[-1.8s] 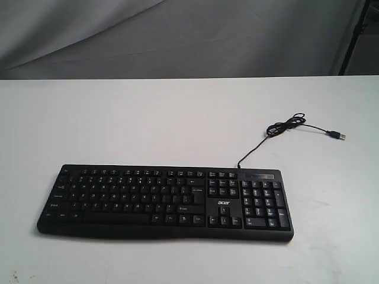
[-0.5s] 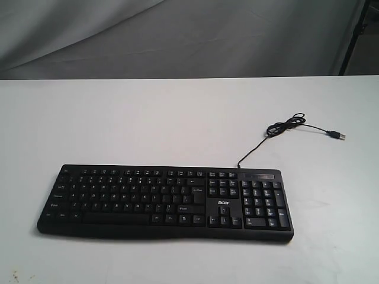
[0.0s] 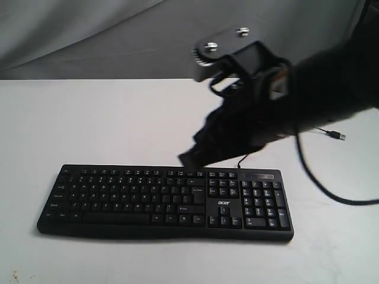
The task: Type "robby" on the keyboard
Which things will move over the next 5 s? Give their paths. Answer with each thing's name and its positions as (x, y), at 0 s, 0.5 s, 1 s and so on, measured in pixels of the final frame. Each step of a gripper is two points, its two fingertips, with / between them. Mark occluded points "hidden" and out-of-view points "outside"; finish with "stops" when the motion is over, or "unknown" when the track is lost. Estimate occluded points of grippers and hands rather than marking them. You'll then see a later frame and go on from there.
robot's right gripper: (205, 140)/(205, 140) (89, 149)/(89, 149) (91, 167)/(91, 167) (102, 183)/(102, 183) (101, 174)/(101, 174) (96, 177)/(96, 177) (98, 181)/(98, 181) (99, 182)/(99, 182) (150, 170)/(150, 170) (153, 177)/(153, 177) (148, 181)/(148, 181)

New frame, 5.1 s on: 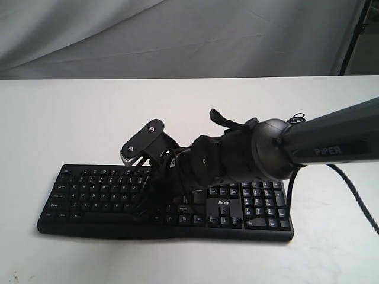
robot's right gripper: (148, 181)/(148, 181) (149, 181)/(149, 181) (152, 181)/(152, 181) (138, 170)/(138, 170) (115, 192)/(115, 192) (106, 198)/(106, 198) (110, 203)/(110, 203) (109, 198)/(109, 198) (114, 201)/(114, 201) (111, 165)/(111, 165) (120, 177)/(120, 177)

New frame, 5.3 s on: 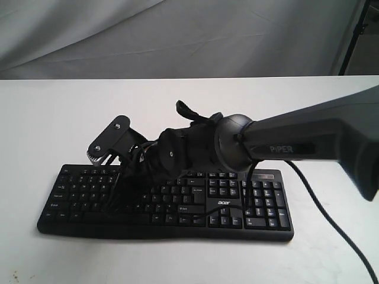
robot's right gripper: (121, 178)/(121, 178) (121, 183)/(121, 183) (117, 173)/(117, 173) (205, 121)/(205, 121) (292, 115)/(292, 115) (372, 122)/(372, 122) outside outside stops

